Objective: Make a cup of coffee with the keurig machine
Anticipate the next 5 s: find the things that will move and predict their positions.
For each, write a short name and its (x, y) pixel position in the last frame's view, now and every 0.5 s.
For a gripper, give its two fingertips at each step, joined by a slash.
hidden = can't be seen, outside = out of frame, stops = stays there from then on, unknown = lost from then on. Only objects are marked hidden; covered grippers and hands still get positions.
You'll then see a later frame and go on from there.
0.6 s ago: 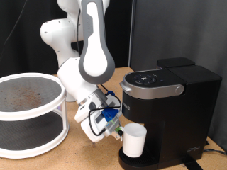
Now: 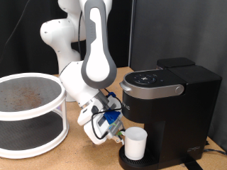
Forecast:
robot gripper: (120, 141)/(124, 135) (109, 136)/(116, 123) (103, 130)/(111, 113) (107, 117)/(113, 101) (114, 97)/(118, 83) (119, 78)/(121, 64) (122, 59)/(125, 49) (123, 45)/(126, 38) (135, 34)/(130, 30) (142, 35)/(130, 34) (149, 37)/(134, 34)

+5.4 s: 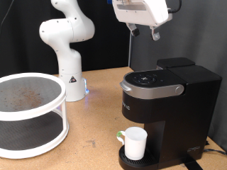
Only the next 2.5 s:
robot gripper: (155, 39)/(137, 35) (160, 41)/(141, 42) (159, 53)/(139, 50) (155, 63)/(141, 59) (147, 72)/(141, 70) (144, 78)/(141, 76)

